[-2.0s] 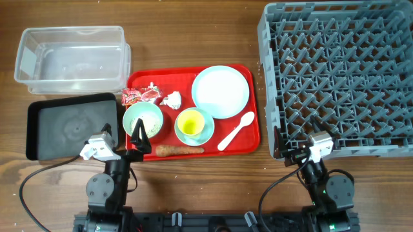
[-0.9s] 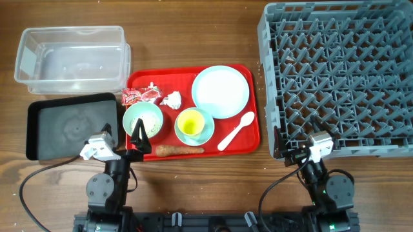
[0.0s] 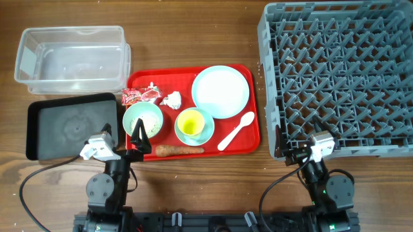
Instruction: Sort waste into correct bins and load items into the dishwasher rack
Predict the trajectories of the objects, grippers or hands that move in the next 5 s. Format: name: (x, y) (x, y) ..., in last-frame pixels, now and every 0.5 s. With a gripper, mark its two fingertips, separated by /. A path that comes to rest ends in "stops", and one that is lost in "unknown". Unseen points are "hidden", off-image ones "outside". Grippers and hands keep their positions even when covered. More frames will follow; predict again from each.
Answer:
yellow cup: (191, 122) (191, 122) (191, 122) (191, 122) (191, 122) (188, 121) (196, 110) (211, 92) (215, 92) (222, 95) (224, 93)
robot's left gripper: (109, 124)/(139, 120) (106, 124)/(137, 118) (110, 115)/(144, 105) (126, 114)/(157, 106) (172, 127)/(181, 127) (177, 126)/(178, 126) (180, 122)/(180, 122) (202, 86)/(202, 86) (207, 94)/(207, 94) (215, 96)/(215, 96) (216, 95)/(216, 95)
robot's right gripper: (277, 125)/(312, 117) (282, 118)/(318, 110) (280, 104)/(315, 98) (278, 105)/(313, 99) (276, 106)/(310, 100) (276, 106)/(310, 100) (277, 105)/(311, 100) (245, 81)/(267, 65) (235, 107)/(234, 84) (231, 108)/(228, 85) (231, 105)/(228, 86)

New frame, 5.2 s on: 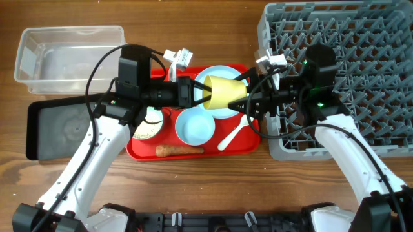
yellow cup: (225, 93) (222, 90) (223, 84) (260, 88) (345, 105) (393, 117) (387, 121) stops
robot's left gripper: (216, 93)/(217, 93) (216, 93)/(217, 93) (183, 95)/(190, 92) (149, 100)/(161, 96) (145, 101)/(157, 97) (145, 102)/(157, 97) (145, 102)/(157, 97) (144, 103)/(159, 97) (136, 113)/(156, 104) (131, 116)/(153, 107) (131, 117)/(153, 107)
robot's right gripper: (229, 105)/(226, 87) (228, 105)/(224, 87) (224, 89)/(228, 77) (258, 81)/(277, 80) (375, 87)/(397, 101) (383, 115)/(401, 132) (378, 110)/(404, 135) (371, 87)/(393, 111) (250, 87)/(279, 81) (229, 89)/(252, 88) (236, 100)/(249, 102)

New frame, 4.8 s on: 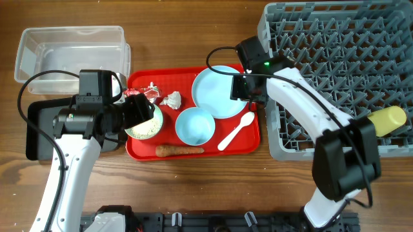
light blue plate: (220, 92) (220, 92) (216, 90) (245, 76) (323, 45) (401, 13) hidden hidden hidden (394, 57) (392, 57)
robot's right gripper: (235, 94)/(250, 97) (238, 101)/(247, 104) (242, 100)/(242, 101) (245, 71)/(245, 71) (342, 22)/(342, 22) outside outside outside outside (372, 51)/(405, 46) (301, 58)/(333, 48)

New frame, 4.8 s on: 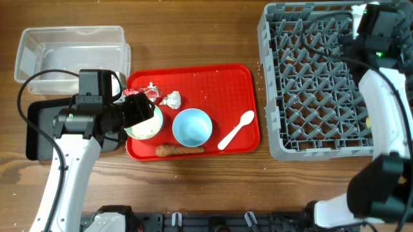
white plastic spoon: (236, 130) (236, 130) (236, 130) (235, 129) (234, 128) (241, 113) (276, 113) (289, 114) (286, 116) stops
light blue bowl: (192, 128) (192, 128) (192, 128) (192, 128) (192, 128) (192, 128) (192, 128) (192, 128) (192, 128) (244, 95) (308, 55)
robot's left gripper: (131, 115)/(153, 106) (130, 115)/(154, 105) (130, 116)/(154, 106) (130, 116)/(154, 106) (130, 116)/(154, 106) (130, 116)/(154, 106) (130, 116)/(154, 106) (130, 116)/(154, 106) (130, 117)/(154, 106) (99, 128)/(125, 111) (98, 129)/(124, 110)
robot's right gripper: (350, 44)/(387, 36) (242, 91)/(273, 88) (214, 115)/(245, 123) (229, 123)/(248, 132) (237, 125)/(238, 125) (244, 92)/(245, 92) (290, 96)/(291, 96) (280, 106)/(294, 104) (227, 103)/(241, 97) (211, 124)/(214, 123) (247, 81)/(247, 81)

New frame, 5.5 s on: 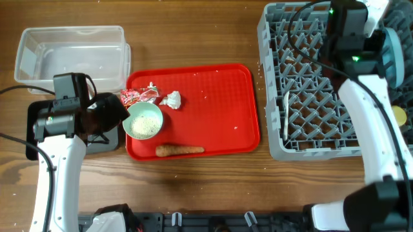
light blue bowl: (373, 14) (368, 42) (356, 48) (340, 54) (335, 56) stops
mint green bowl: (143, 121) (143, 121) (143, 121) (143, 121) (143, 121) (143, 121) (143, 121) (143, 121) (143, 121) (142, 122) (126, 119)
white rice: (145, 125) (145, 125) (145, 125) (145, 125) (145, 125) (145, 125) (145, 125) (145, 125) (145, 125) (143, 127) (127, 124)
robot's left gripper: (98, 129)/(124, 110) (98, 129)/(124, 110) (98, 129)/(124, 110) (98, 129)/(124, 110) (98, 129)/(124, 110) (119, 125)/(144, 112) (150, 128)/(173, 123) (158, 123)/(168, 122) (159, 122)/(164, 121) (161, 122)/(161, 122) (154, 116)/(154, 116)
robot's right gripper: (376, 34)/(377, 34) (376, 45)/(376, 45) (369, 48)/(370, 48) (331, 57)/(355, 48) (299, 58)/(332, 49) (229, 90)/(255, 79) (223, 101)/(248, 95) stops

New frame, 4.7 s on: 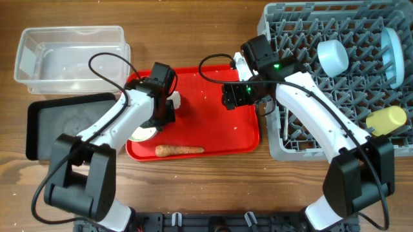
mint green bowl: (141, 122) (116, 116) (92, 115) (91, 113) (87, 113) (88, 113) (95, 114) (150, 103) (201, 106) (210, 110) (210, 110)
white rice: (143, 128) (116, 121) (89, 121) (87, 136) stops
robot's left gripper: (160, 121)/(160, 121) (140, 110)/(140, 110) (104, 100)/(104, 100) (91, 101)/(91, 101) (84, 99)/(84, 99) (83, 100)/(83, 100) (86, 101)/(86, 101) (163, 92)/(163, 92) (213, 104)/(221, 105) (136, 94)/(156, 87) (110, 108)/(132, 94)
robot's right gripper: (223, 102)/(247, 97) (224, 102)/(247, 97) (224, 103)/(248, 98) (224, 103)/(248, 98) (225, 104)/(248, 99) (226, 105)/(250, 100) (226, 105)/(250, 100) (230, 107)/(250, 104) (241, 105)/(262, 102) (227, 89)/(252, 85) (221, 114)/(233, 113)

